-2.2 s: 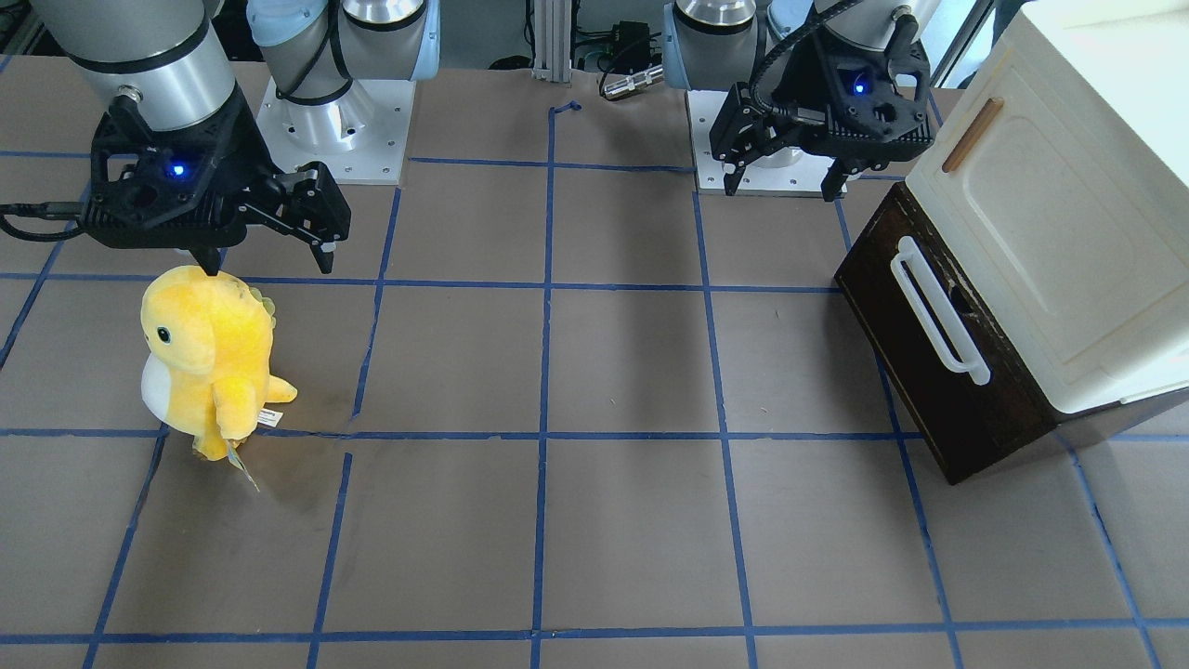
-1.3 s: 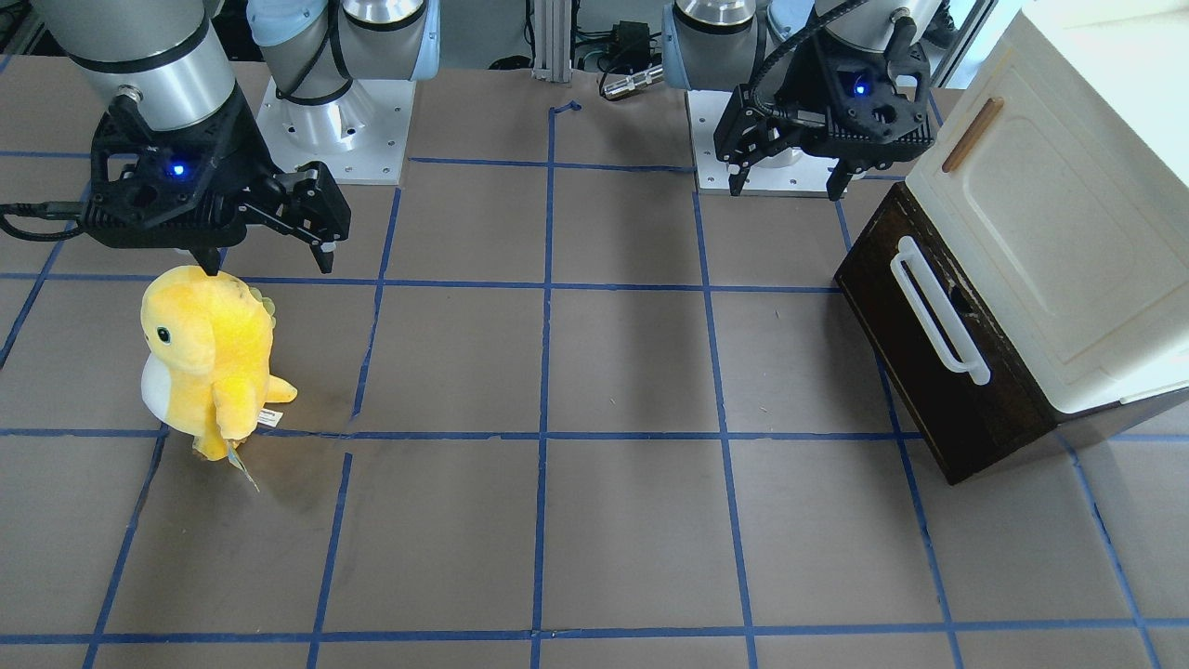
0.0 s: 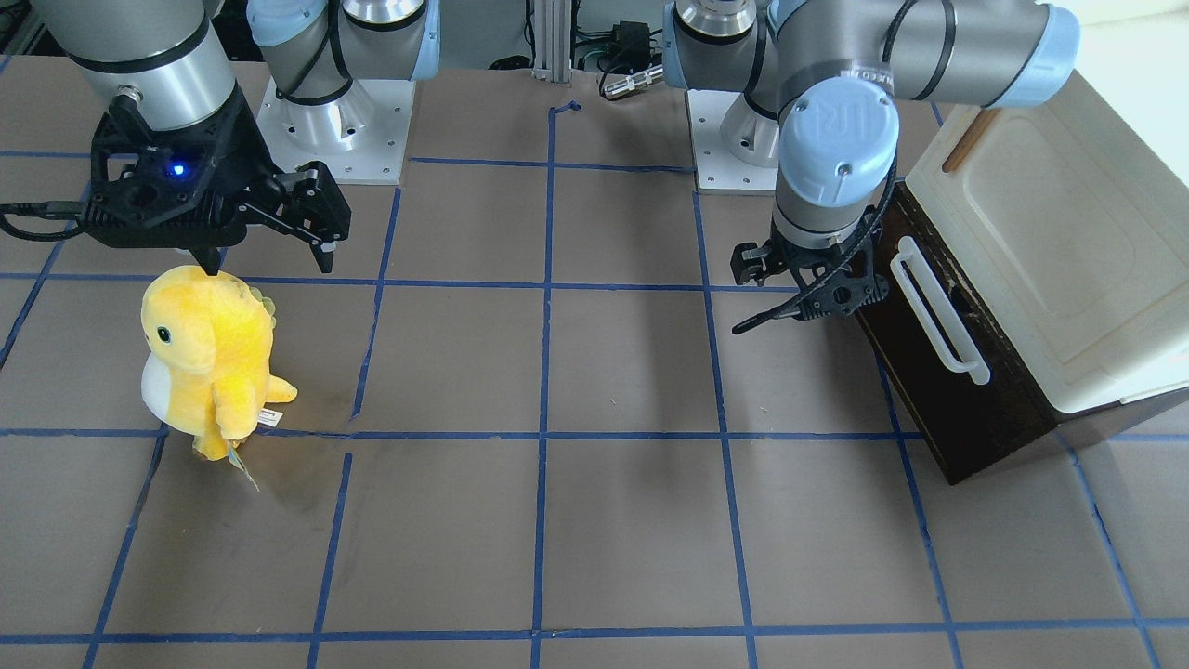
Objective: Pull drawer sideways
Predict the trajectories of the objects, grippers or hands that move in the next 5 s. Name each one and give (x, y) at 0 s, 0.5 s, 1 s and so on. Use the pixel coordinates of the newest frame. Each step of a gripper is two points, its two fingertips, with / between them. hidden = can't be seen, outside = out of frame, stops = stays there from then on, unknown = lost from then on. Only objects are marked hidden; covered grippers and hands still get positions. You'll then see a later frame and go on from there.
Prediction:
robot's left gripper: (833, 255)/(761, 278) (846, 272)/(782, 304) (888, 282)/(835, 310) (920, 295)/(873, 316) (935, 309)/(890, 328) (945, 306)/(903, 327) (942, 307)/(916, 321) (937, 310)/(923, 318) stops

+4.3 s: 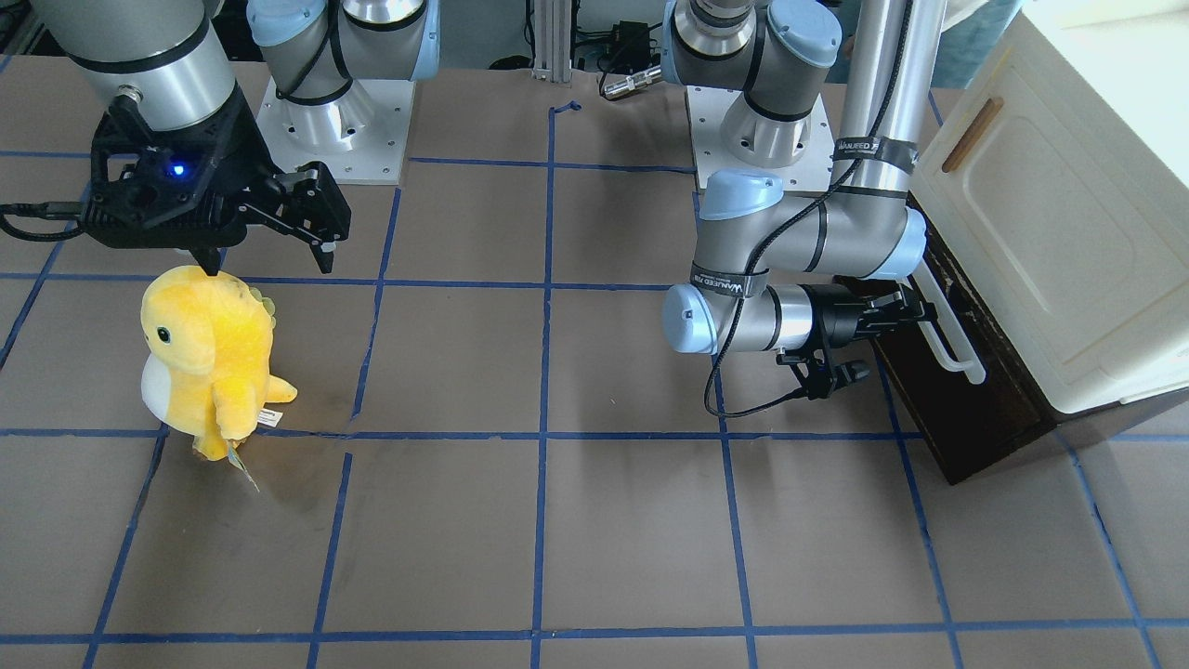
dark brown drawer with white handle: (1020, 314) (1018, 315) (1017, 316) (1012, 317) (1004, 319) (995, 321) (986, 323) (979, 324) (973, 326) (968, 327) (963, 328)
robot's left gripper: (934, 309)/(923, 315) (932, 311)/(921, 316) (931, 312)/(921, 317) (925, 313)/(915, 318) (917, 315)/(907, 320) (911, 316)/(901, 321) (900, 319)/(889, 325) (892, 321)/(882, 326) (886, 323)/(877, 328) (881, 324)/(871, 329) (874, 325)/(864, 330)

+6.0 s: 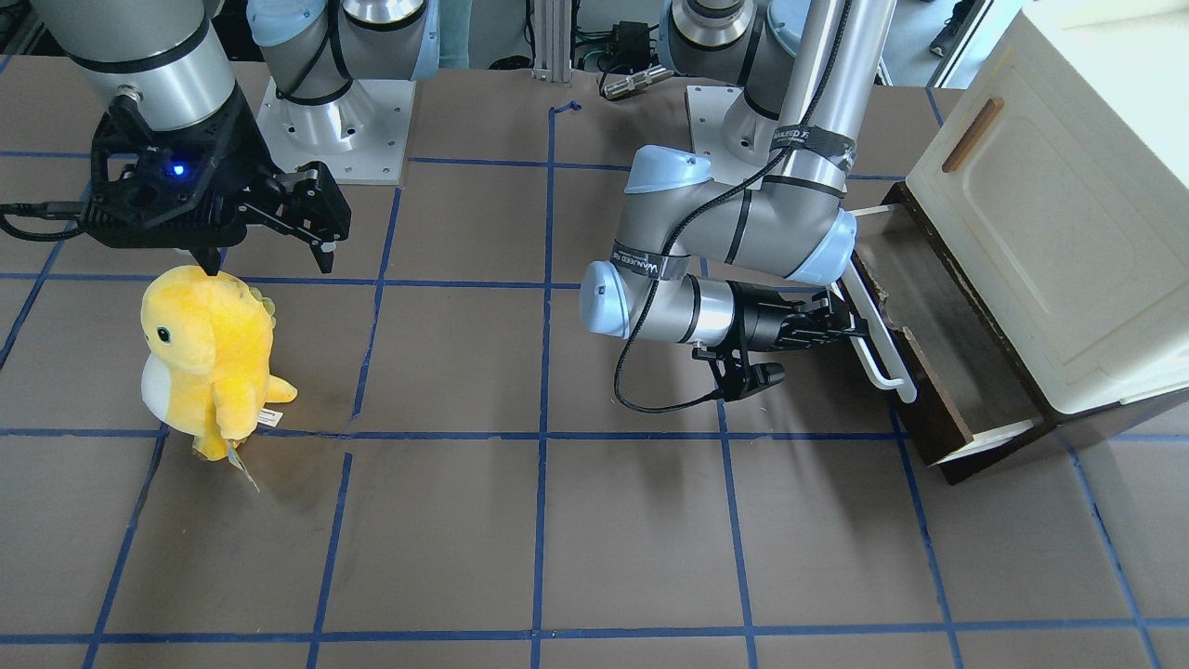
dark brown drawer with white handle: (955, 331) (949, 332) (943, 333) (937, 334) (930, 336) stops
robot's left gripper: (867, 327)/(857, 332) (861, 328)/(851, 334) (856, 329)/(846, 334) (849, 330)/(839, 335) (848, 331)/(838, 335) (856, 323)/(821, 341) (853, 311)/(800, 338) (835, 276)/(764, 304) (797, 213)/(712, 233) (799, 187)/(711, 200) (834, 188)/(747, 194)

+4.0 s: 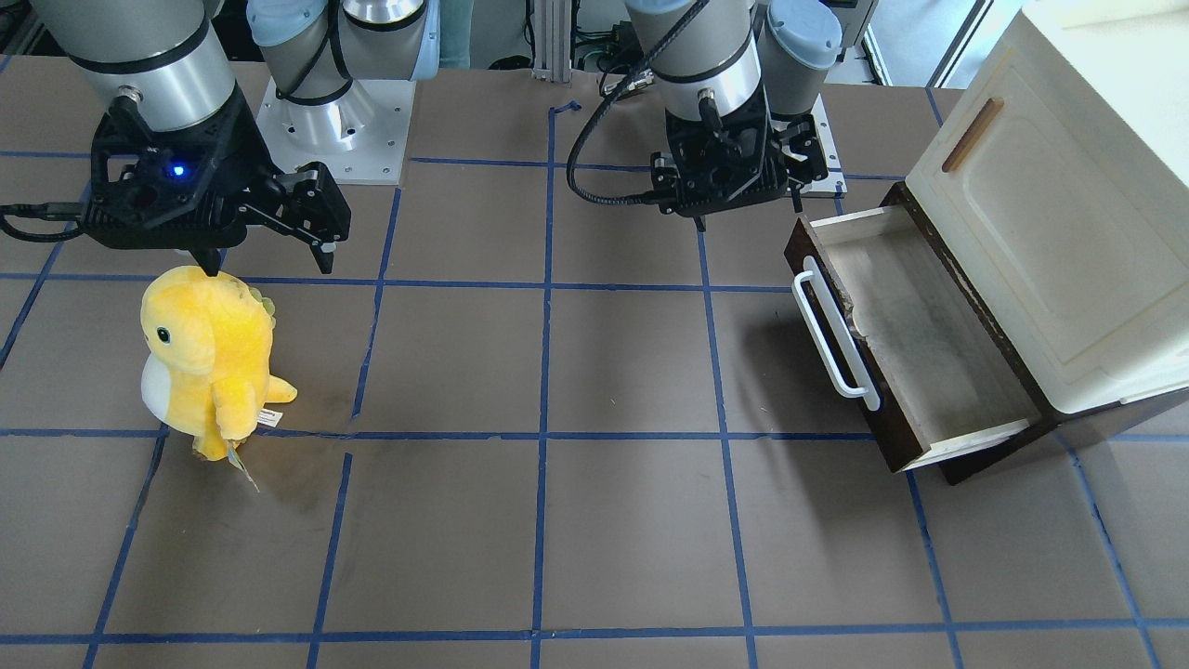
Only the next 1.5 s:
robot's left gripper: (794, 209)/(709, 228) (802, 187)/(714, 199) (835, 187)/(748, 193) (838, 183)/(751, 189)

